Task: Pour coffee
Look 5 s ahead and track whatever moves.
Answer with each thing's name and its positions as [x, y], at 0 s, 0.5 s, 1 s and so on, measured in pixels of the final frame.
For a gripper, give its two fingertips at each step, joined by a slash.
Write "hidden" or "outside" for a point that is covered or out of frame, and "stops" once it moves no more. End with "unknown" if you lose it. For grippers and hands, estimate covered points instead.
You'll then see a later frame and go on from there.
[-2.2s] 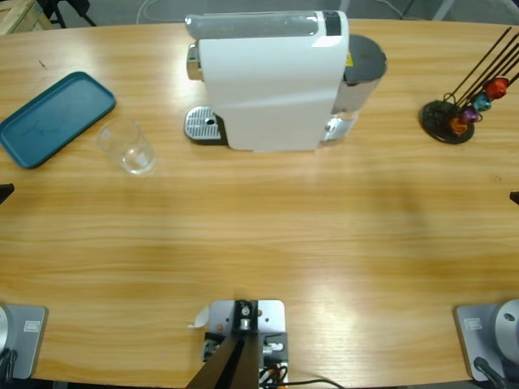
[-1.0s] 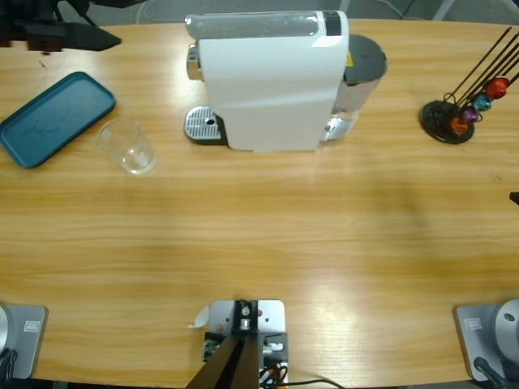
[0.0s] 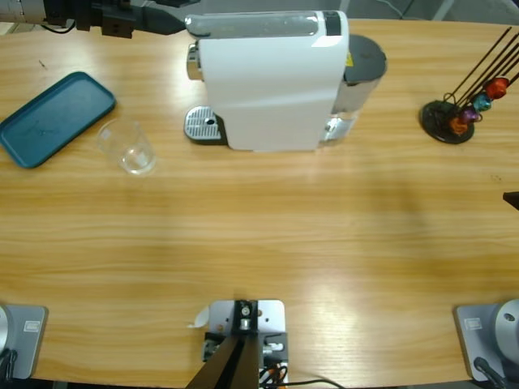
silver coffee machine lid: [251, 25] [253, 19] [255, 13] [281, 9] [312, 6] stops
robot's left gripper: [169, 6]/outside [172, 15]/[172, 15] outside outside [108, 19]/[151, 75] [88, 30]/[134, 88] [89, 31]/[135, 89] [89, 31]/[135, 89] [89, 31]/[135, 89] [89, 35]/[135, 92] [93, 51]/[137, 108]
robot's right gripper: outside outside outside outside [504, 110]/outside [485, 109]/outside [500, 97]/outside [501, 98]/outside [501, 102]/[512, 105] [504, 102]/[509, 103] [507, 94]/[512, 95]

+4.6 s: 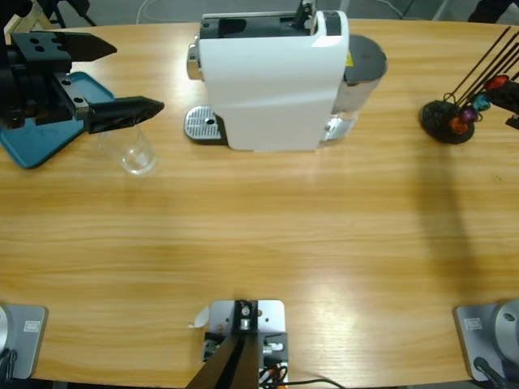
red coffee capsule: [496, 85] hidden hidden hidden [370, 26] [199, 20] [208, 0] [211, 7] [214, 13] [215, 16] [216, 19]
robot's left gripper: [90, 39]/[136, 96] [93, 51]/[137, 108] [96, 60]/[138, 117] [87, 59]/[131, 113] [11, 96]/[55, 154] [7, 121]/[48, 178] [4, 133]/[43, 188] outside/[40, 185] outside/[40, 187] stops
robot's right gripper: [504, 99]/[509, 100] [512, 95]/[516, 96] outside outside [391, 31]/[394, 28] [236, 9]/[241, 5] outside [234, 10]/[238, 7] [239, 12]/[244, 9] [243, 19]/[248, 16] [234, 30]/[264, 11]

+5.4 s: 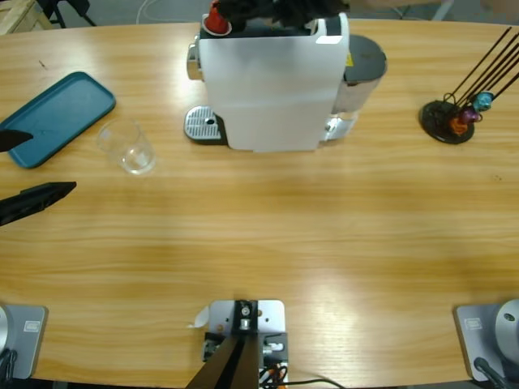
silver coffee machine lid: [312, 6] [312, 6] [312, 6] [312, 6] [312, 6] [312, 6] [312, 6] [311, 6] [299, 6] [277, 6] [254, 11]
robot's left gripper: [0, 134]/[42, 185] [2, 136]/[43, 188] [6, 142]/[46, 194] [6, 143]/[46, 194] [7, 143]/[47, 193] [11, 147]/[52, 194] [16, 152]/[57, 196] stops
robot's right gripper: outside outside outside [217, 2]/[217, 2] [228, 4]/[228, 4] outside outside outside outside outside outside

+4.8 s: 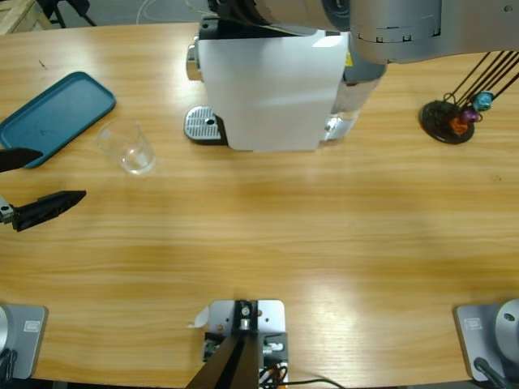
silver coffee machine lid: [255, 9] [251, 16] [251, 19] [250, 22] stops
robot's left gripper: [16, 153]/[57, 195] [15, 152]/[57, 194] [15, 152]/[57, 194] [15, 152]/[56, 193] [15, 152]/[57, 193] [15, 137]/[62, 173] [56, 127]/[104, 155] [82, 116]/[129, 141] [105, 127]/[148, 149] [123, 141]/[127, 142] [125, 138]/[125, 138]
robot's right gripper: outside [226, 9]/[226, 9] [225, 15]/[225, 15] [227, 18]/[227, 18] [195, 20]/[260, 28] [266, 28]/outside [359, 180]/[396, 118] [385, 205]/[418, 149] [386, 208]/[419, 153] stops

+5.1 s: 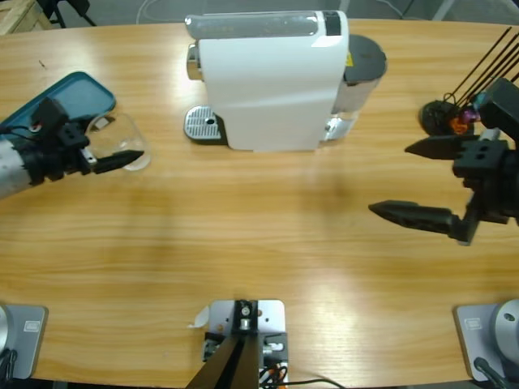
clear glass cup: [119, 142] [118, 92] [158, 93] [179, 103] [184, 104] [190, 105] [194, 108] stops
robot's left gripper: [114, 133]/[114, 133] [111, 80]/[111, 80] [153, 83]/[153, 83] [177, 92]/[177, 92] [183, 93]/[183, 93] [189, 94]/[189, 94] [190, 83]/[195, 107] [185, 76]/[195, 117] [139, 88]/[150, 131] [69, 106]/[98, 138] [62, 104]/[96, 136]
robot's right gripper: [399, 209]/[432, 153] [416, 225]/[446, 167] [418, 214]/[451, 157] [420, 210]/[453, 154] [421, 205]/[456, 152] [421, 205]/[456, 152] [421, 205]/[456, 152] [421, 205]/[456, 152] [424, 194]/[461, 143] outside outside

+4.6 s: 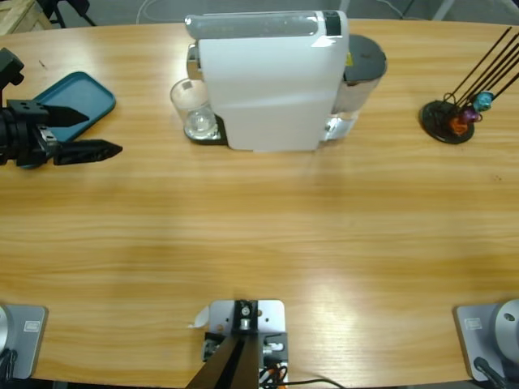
robot's left gripper: [68, 110]/[98, 142] [63, 104]/[96, 136] [67, 104]/[100, 135] [67, 103]/[101, 134] [66, 100]/[100, 131] [67, 98]/[101, 129] stops
robot's right gripper: outside outside outside outside outside outside [335, 14]/outside outside outside outside outside

